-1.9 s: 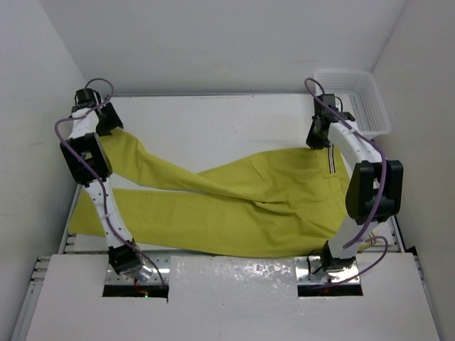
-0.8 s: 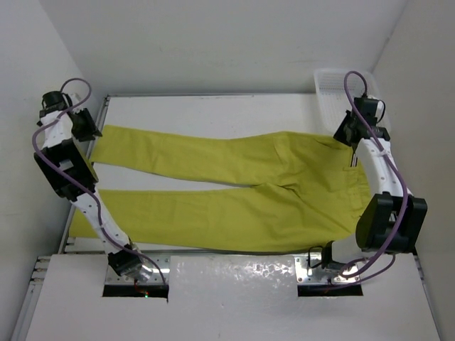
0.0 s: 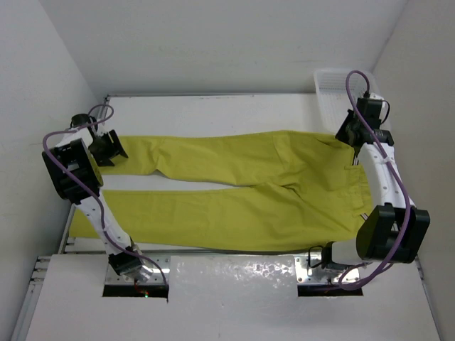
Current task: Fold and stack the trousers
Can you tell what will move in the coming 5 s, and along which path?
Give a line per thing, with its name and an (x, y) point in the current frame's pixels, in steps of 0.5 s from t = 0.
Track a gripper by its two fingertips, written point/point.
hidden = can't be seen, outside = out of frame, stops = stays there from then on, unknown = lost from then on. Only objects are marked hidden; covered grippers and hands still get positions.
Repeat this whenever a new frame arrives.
yellow-green trousers: (237, 194) (238, 194) (238, 194) (238, 194) (238, 187) (238, 189) (238, 207) (239, 210) stops
robot's left gripper: (118, 165)/(129, 159) (113, 155)/(126, 151) (91, 148)/(106, 137) (98, 153)/(105, 148) (100, 141)/(100, 141) (65, 144)/(65, 144) (86, 193)/(86, 193) (81, 189)/(81, 189) (75, 212)/(82, 214) (69, 225)/(78, 231) (61, 205)/(70, 210)
robot's right gripper: (342, 134)/(342, 134) (342, 131)/(342, 131) (342, 130)/(342, 130) (342, 131)/(342, 131) (344, 130)/(344, 130) (355, 167)/(355, 167) (359, 192)/(359, 192) (386, 183)/(386, 183) (360, 222)/(360, 222) (358, 220)/(358, 220) (357, 218)/(357, 218)

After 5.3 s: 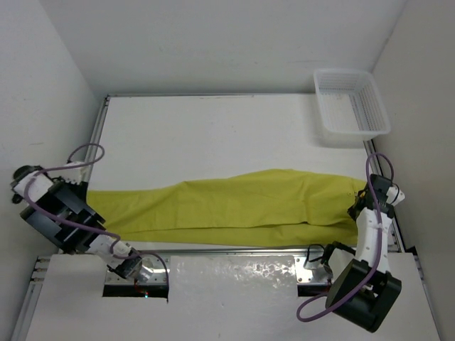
yellow-green trousers: (237, 211) (237, 210) (237, 210) (235, 210) (232, 209) (234, 209) (236, 210) (235, 195) (233, 180) stops
robot's left gripper: (78, 206)/(87, 208) (75, 203)/(84, 204) (86, 210)/(91, 210) (87, 205)/(87, 205) (76, 187)/(77, 187) (70, 193)/(81, 194) (88, 216)/(101, 217) (98, 202)/(109, 205) (98, 170)/(110, 171) (80, 183)/(90, 178) (85, 193)/(95, 188)
robot's right gripper: (356, 219)/(356, 219) (357, 217)/(357, 217) (357, 217)/(357, 217) (357, 217)/(357, 217) (361, 213)/(361, 213) (364, 191)/(375, 201) (328, 195)/(335, 200) (322, 198)/(329, 203) (325, 172)/(332, 178) (339, 170)/(344, 176) (342, 176)/(347, 182)

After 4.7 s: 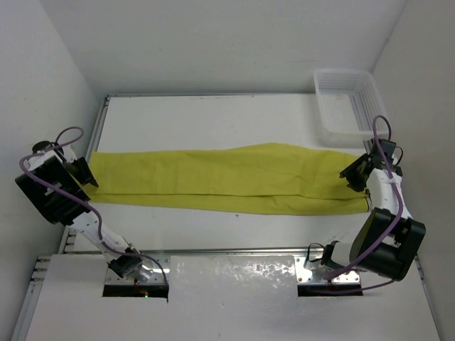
robot's left gripper: (88, 191)/(98, 186) (86, 192)/(96, 187) (90, 190)/(91, 190) (82, 196)/(90, 192) (88, 195)/(93, 193) (88, 192)/(90, 191) (90, 194)/(91, 193) (91, 194)/(91, 194) (90, 193)/(90, 193) (90, 193)/(90, 193) (86, 189)/(86, 189)
robot's right gripper: (342, 177)/(347, 183) (342, 177)/(347, 183) (344, 179)/(351, 187) (352, 183)/(360, 193) (353, 182)/(361, 193) (350, 186)/(360, 199) (350, 186)/(359, 197) (358, 192)/(358, 192) (364, 179)/(375, 189) (360, 183)/(368, 190) (364, 183)/(364, 183)

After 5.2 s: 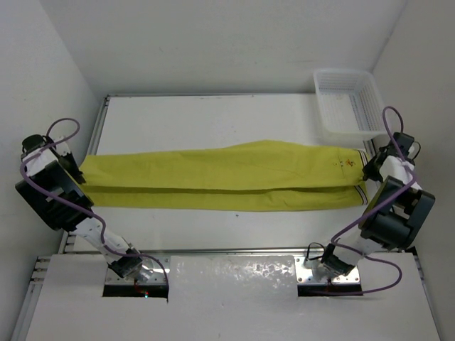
yellow-green trousers: (230, 178) (227, 179) (233, 186) (232, 188) (235, 193) (235, 193) (234, 192) (231, 187) (240, 181) (250, 182) (254, 181)
robot's left gripper: (83, 182)/(83, 182) (64, 153)/(64, 153) (76, 198)/(76, 198) (67, 184)/(67, 184) (71, 200)/(80, 197) (70, 201)/(88, 194) (90, 198)/(93, 196) (85, 184)/(86, 184) (128, 132)/(129, 132) (200, 152)/(201, 152) (226, 167)/(228, 171)
robot's right gripper: (368, 175)/(368, 175) (381, 160)/(381, 160) (363, 208)/(363, 208) (373, 199)/(373, 199) (360, 221)/(367, 234) (363, 178)/(376, 189) (326, 197)/(339, 204) (321, 185)/(334, 191) (318, 176)/(333, 182) (323, 202)/(336, 210) (321, 196)/(334, 204)

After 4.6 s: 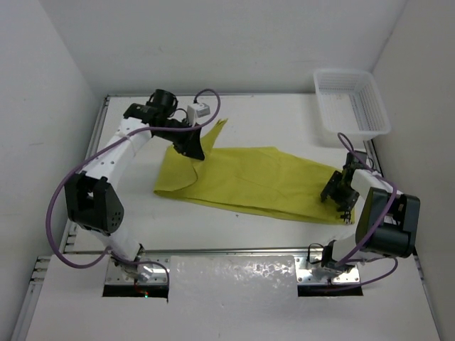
yellow-green trousers: (252, 183) (254, 181) (253, 179) (253, 179) (234, 175) (186, 165) (201, 172) (209, 175) stops
robot's left gripper: (204, 156)/(205, 156) (226, 168)/(232, 176) (195, 137)/(199, 140) (161, 176)/(176, 180) (156, 175)/(156, 175) (140, 133)/(140, 133) (207, 148)/(207, 148) (236, 167)/(236, 167) (246, 152)/(251, 160) (188, 136)/(191, 137) (180, 154)/(182, 154)
robot's right gripper: (323, 201)/(336, 209) (321, 195)/(334, 203) (316, 185)/(330, 192) (316, 186)/(330, 192) (315, 185)/(330, 191) (285, 190)/(298, 193) (249, 174)/(261, 178) (246, 172)/(258, 177) (281, 164)/(294, 171) (245, 166)/(245, 166) (246, 194)/(246, 194)

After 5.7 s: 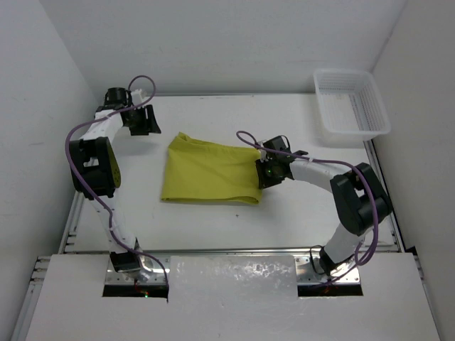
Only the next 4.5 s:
yellow-green trousers: (211, 171) (211, 171) (211, 171) (210, 171) (191, 184) (185, 188) stops
robot's left gripper: (152, 133)/(161, 132) (169, 137)/(180, 143) (177, 135)/(184, 140) (179, 140)/(179, 140) (155, 153)/(155, 153) (141, 145)/(154, 149) (126, 166)/(140, 169) (127, 205)/(142, 208) (127, 205)/(141, 209) (118, 181)/(135, 187)
robot's right gripper: (260, 186)/(264, 185) (257, 179)/(269, 180) (251, 200)/(260, 202) (253, 202)/(253, 202) (237, 212)/(237, 212) (233, 211)/(243, 210) (228, 164)/(237, 165) (229, 165)/(229, 165) (233, 168)/(233, 168) (250, 149)/(267, 156)

